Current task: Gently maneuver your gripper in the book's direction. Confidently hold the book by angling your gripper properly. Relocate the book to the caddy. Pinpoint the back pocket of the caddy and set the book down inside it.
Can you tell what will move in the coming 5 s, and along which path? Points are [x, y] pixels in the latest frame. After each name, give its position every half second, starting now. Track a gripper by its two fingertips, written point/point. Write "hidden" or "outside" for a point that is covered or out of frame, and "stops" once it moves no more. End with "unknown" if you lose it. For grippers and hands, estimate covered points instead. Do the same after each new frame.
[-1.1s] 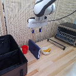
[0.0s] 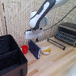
dark blue book: [34, 49] [34, 49] [34, 49] [34, 49] [35, 42] [36, 35] [36, 29] [37, 26] [36, 25] [31, 25] [25, 23]
gripper: [37, 41]/[31, 43] [37, 45]/[31, 47] [36, 46]/[32, 47] [34, 46]/[33, 46] [35, 39]/[33, 40] [36, 31]/[34, 32] [37, 26]/[35, 26] [39, 23]/[37, 23] [38, 22]/[36, 22] [34, 23]/[32, 23] [27, 20]/[26, 19]

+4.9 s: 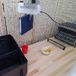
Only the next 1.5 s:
dark blue book: [26, 24] [20, 18] [14, 21] [7, 25]
gripper: [29, 21]/[27, 21] [22, 15]/[21, 15] [17, 15]/[15, 14] [9, 19]/[7, 19]

